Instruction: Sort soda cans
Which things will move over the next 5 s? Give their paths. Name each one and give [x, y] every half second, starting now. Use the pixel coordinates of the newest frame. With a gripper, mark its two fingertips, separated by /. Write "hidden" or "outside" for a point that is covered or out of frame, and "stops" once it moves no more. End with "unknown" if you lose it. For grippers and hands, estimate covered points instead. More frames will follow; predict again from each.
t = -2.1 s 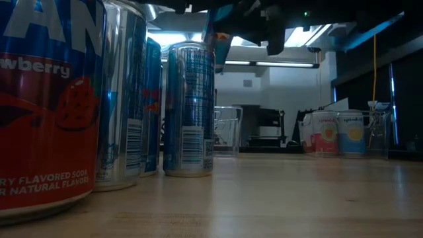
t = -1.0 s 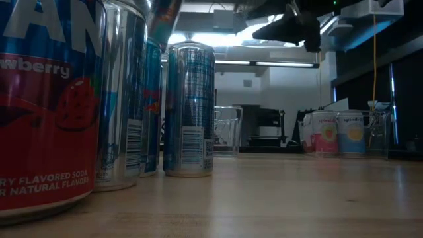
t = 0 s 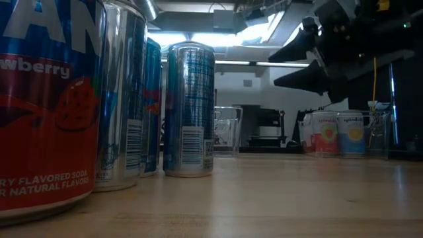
robot's left gripper: [136, 60]/[147, 59] [133, 77]/[145, 77] [129, 88]/[141, 88] [127, 97]/[139, 96] [129, 110]/[141, 109] [129, 112]/[142, 111] [130, 108]/[142, 107] [121, 103]/[133, 102] [121, 107]/[133, 107] [121, 106]/[132, 107] [121, 112]/[132, 111]

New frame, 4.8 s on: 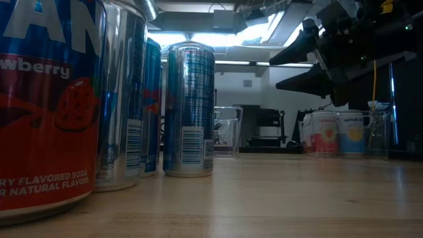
robot's left gripper: [121, 108]/[132, 108] [121, 114]/[133, 114] [119, 108]/[130, 108] [119, 102]/[130, 102] [116, 109]/[127, 108] [112, 113]/[123, 113] [109, 115]/[122, 115] [109, 110]/[124, 109] [113, 85]/[126, 84] [115, 96]/[120, 94] [137, 46]/[136, 43]

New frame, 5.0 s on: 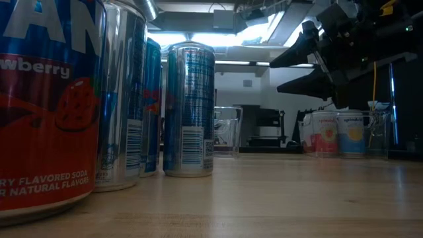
robot's left gripper: [137, 46]/[136, 43] [167, 18]/outside [174, 29]/[148, 5] [168, 70]/[137, 55] [165, 74]/[132, 57] [164, 97]/[131, 85] [161, 93]/[142, 87] [151, 54]/[138, 47] [135, 28]/[131, 23] [105, 53]/[109, 55] [112, 71]/[117, 73]
robot's right gripper: [276, 89]/[269, 66] [276, 89]/[269, 66] [278, 92]/[270, 69] [278, 94]/[269, 70] [274, 100]/[266, 76] [274, 100]/[266, 75] [274, 100]/[266, 75] [274, 88]/[267, 64] [274, 81]/[268, 57] stops

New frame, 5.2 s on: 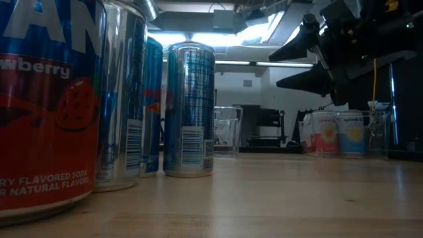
robot's left gripper: [116, 82]/[121, 83] [119, 105]/[125, 105] [121, 115]/[127, 115] [122, 110]/[128, 110] [135, 68]/[140, 65] [166, 25]/[160, 10] [180, 33]/[166, 11] [179, 31]/[162, 0] [196, 67]/[182, 43] [208, 81]/[192, 60] [209, 82]/[196, 66]
robot's right gripper: [275, 84]/[269, 59] [275, 87]/[268, 62] [275, 86]/[268, 62] [275, 87]/[268, 62] [275, 86]/[268, 61] [275, 86]/[268, 61] [270, 64]/[265, 39] [257, 12]/outside outside outside [257, 39]/[247, 15]

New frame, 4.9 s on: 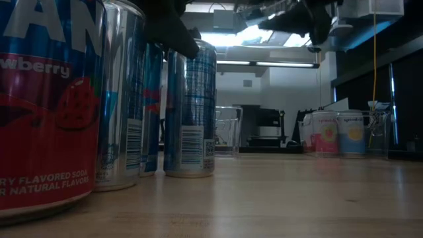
blue and silver Red Bull can: [191, 108] [185, 92] hidden hidden hidden hidden hidden hidden hidden hidden hidden
robot's left gripper: [209, 82]/[196, 66] [202, 64]/[191, 49] [173, 11]/outside [116, 31]/[121, 26] [103, 62]/[112, 64] [105, 81]/[114, 85] [105, 100]/[115, 103] [104, 106]/[113, 109] [104, 108]/[114, 112] [105, 111]/[116, 115] [105, 110]/[118, 114]
robot's right gripper: [256, 28]/[247, 3] [266, 79]/[251, 54] [279, 104]/[263, 80] [282, 109]/[269, 84] [283, 112]/[271, 87] [283, 117]/[270, 92] [282, 121]/[270, 96] stops

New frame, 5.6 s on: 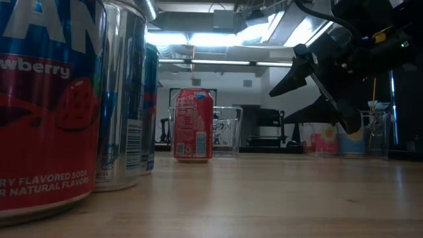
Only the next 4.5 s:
blue and silver Red Bull can: [136, 108] [136, 108] [136, 108] [136, 108] [136, 108] [136, 108] [136, 108] [141, 91] hidden hidden
robot's left gripper: [108, 100]/[122, 104] [138, 66]/[146, 60] [151, 39]/[136, 17] [154, 43]/[125, 15] [158, 57]/[128, 32] [155, 65]/[125, 45] [158, 79]/[130, 62] [160, 64]/[138, 52] [147, 5]/outside [102, 29]/[106, 27]
robot's right gripper: [282, 121]/[270, 95] [282, 121]/[270, 95] [275, 108]/[260, 78] [259, 104]/[246, 70] [268, 114]/[247, 80] [267, 115]/[247, 81] [266, 116]/[247, 82] [258, 111]/[245, 77] [255, 99]/[246, 66] [256, 99]/[251, 68]

